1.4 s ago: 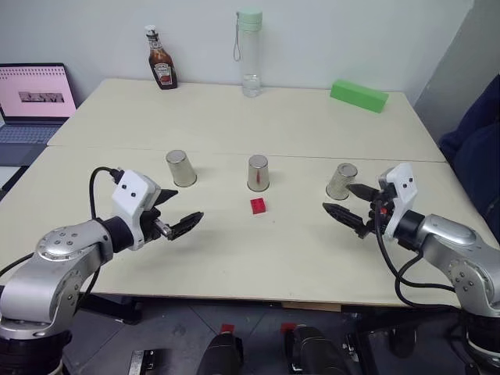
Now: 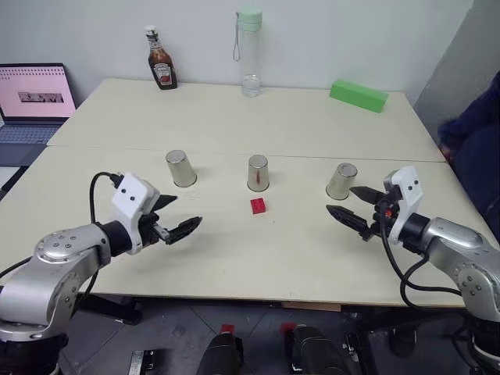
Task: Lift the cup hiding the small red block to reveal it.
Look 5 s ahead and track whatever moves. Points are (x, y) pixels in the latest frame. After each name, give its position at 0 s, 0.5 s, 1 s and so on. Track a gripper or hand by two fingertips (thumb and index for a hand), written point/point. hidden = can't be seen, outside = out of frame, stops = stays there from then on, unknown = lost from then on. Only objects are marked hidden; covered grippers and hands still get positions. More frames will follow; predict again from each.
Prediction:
metal cup: (259, 173) (258, 183) (258, 196) hidden hidden hidden hidden hidden (331, 183) (332, 181) (347, 166)
metal cup: (341, 181) (341, 181) (341, 181) (321, 180) (286, 179) (252, 177) stops
small red block: (258, 205) hidden hidden hidden hidden hidden hidden hidden hidden hidden (330, 189)
left gripper: (177, 197)/(202, 218) (177, 197)/(202, 219) (176, 196)/(201, 217) (177, 196)/(201, 218) (176, 194)/(201, 217) (176, 193)/(201, 216) (197, 193)/(220, 219) (224, 191)/(245, 221) (245, 193)/(264, 224) (246, 195)/(265, 226) (247, 196)/(266, 227)
right gripper: (350, 188)/(326, 205) (350, 186)/(326, 203) (349, 185)/(325, 201) (349, 185)/(324, 202) (349, 186)/(324, 203) (348, 187)/(324, 205) (347, 185)/(324, 200) (346, 181)/(324, 194) (346, 180)/(324, 190) (343, 175)/(321, 183) (358, 159)/(334, 167)
hand on the right: outside (383, 172)/(368, 172) (289, 201)/(266, 200) outside outside outside outside outside outside outside outside

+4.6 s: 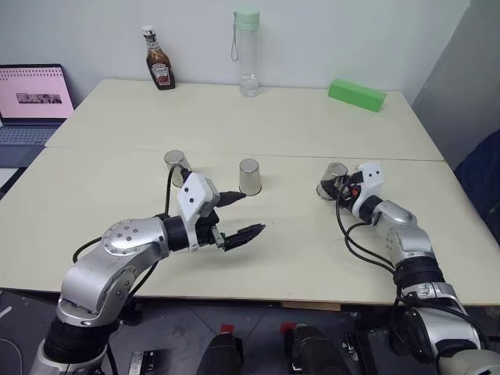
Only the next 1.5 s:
metal cup: (332, 181) (348, 171) (355, 195) (357, 195)
right gripper: (342, 173)/(320, 182) (359, 165)/(335, 173) (367, 192)/(344, 198) (373, 203)/(349, 209)

